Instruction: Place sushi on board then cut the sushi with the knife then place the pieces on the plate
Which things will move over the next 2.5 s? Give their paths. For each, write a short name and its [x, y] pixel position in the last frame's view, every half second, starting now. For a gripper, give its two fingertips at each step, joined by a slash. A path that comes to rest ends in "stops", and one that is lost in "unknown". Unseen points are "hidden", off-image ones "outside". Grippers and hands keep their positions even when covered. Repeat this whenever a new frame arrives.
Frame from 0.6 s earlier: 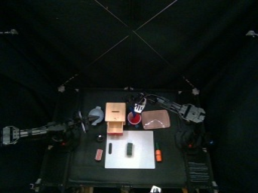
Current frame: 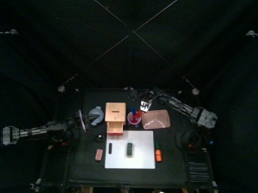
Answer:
red plastic knife: [138, 115] [134, 118] [130, 126] [128, 130] stops
left gripper: [100, 115]/[100, 116] [103, 117]/[103, 118] [108, 122]/[108, 126] [114, 125]/[113, 132] [117, 127]/[116, 135] [118, 130]/[117, 134]
right gripper: [139, 112]/[141, 113] [137, 115]/[138, 117] [136, 124]/[136, 126] [135, 129]/[135, 131] stops

